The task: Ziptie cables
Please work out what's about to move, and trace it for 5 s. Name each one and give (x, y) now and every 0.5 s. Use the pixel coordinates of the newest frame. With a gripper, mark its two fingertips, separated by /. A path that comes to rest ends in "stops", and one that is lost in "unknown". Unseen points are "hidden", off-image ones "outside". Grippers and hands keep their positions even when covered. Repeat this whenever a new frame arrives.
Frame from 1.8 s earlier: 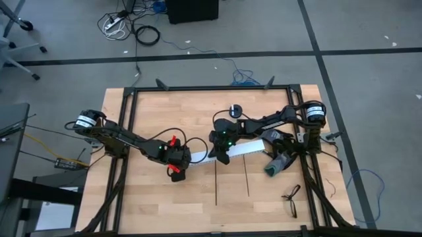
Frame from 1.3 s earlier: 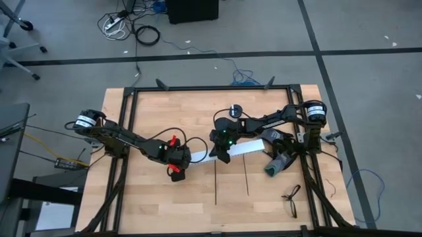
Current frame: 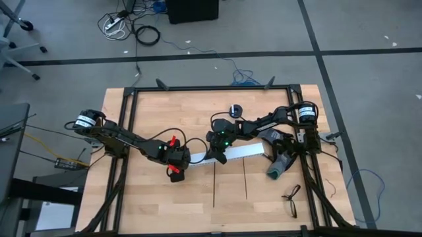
white slotted cable duct: (222, 155) (223, 156) (223, 156) (224, 157) (224, 157) (223, 153) (221, 144) (219, 135) (218, 128) stops
black zip tie: (214, 184) (215, 185) (216, 186) (217, 186) (217, 186) (215, 182) (211, 172) (208, 160) (206, 152) stops
black zip tie: (245, 178) (246, 179) (247, 179) (247, 180) (247, 180) (246, 176) (241, 167) (238, 157) (236, 151) stops
robot's left gripper: (184, 158)/(185, 167) (181, 154)/(183, 169) (175, 138)/(180, 154) (193, 152)/(196, 167) (195, 174)/(195, 179) (194, 176)/(194, 176) (193, 166)/(193, 166) (190, 144)/(190, 144) (195, 133)/(195, 133) (188, 116)/(188, 116) (168, 113)/(168, 113)
robot's right gripper: (206, 161)/(206, 161) (207, 162)/(207, 162) (204, 157)/(204, 157) (234, 159)/(234, 159) (259, 169)/(259, 169) (257, 167)/(257, 167) (247, 157)/(247, 157) (241, 145)/(241, 145) (236, 138)/(236, 138) (245, 120)/(245, 120) (255, 119)/(255, 119)

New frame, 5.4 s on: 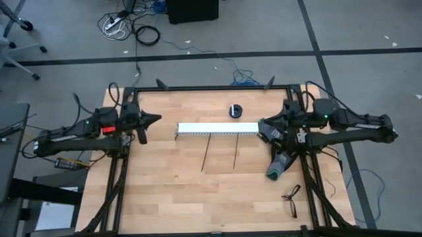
robot's left gripper: (163, 117)/(163, 117) (167, 118)/(167, 118) (167, 122)/(167, 122) (161, 123)/(161, 123) (159, 124)/(159, 124) (160, 128)/(160, 128) stops
robot's right gripper: (263, 121)/(263, 121) (268, 127)/(268, 127) (267, 131)/(267, 130) (265, 134)/(265, 134) (266, 136)/(266, 136) (265, 134)/(265, 134) (265, 134)/(265, 134) (265, 135)/(265, 134) (265, 139)/(265, 138) stops

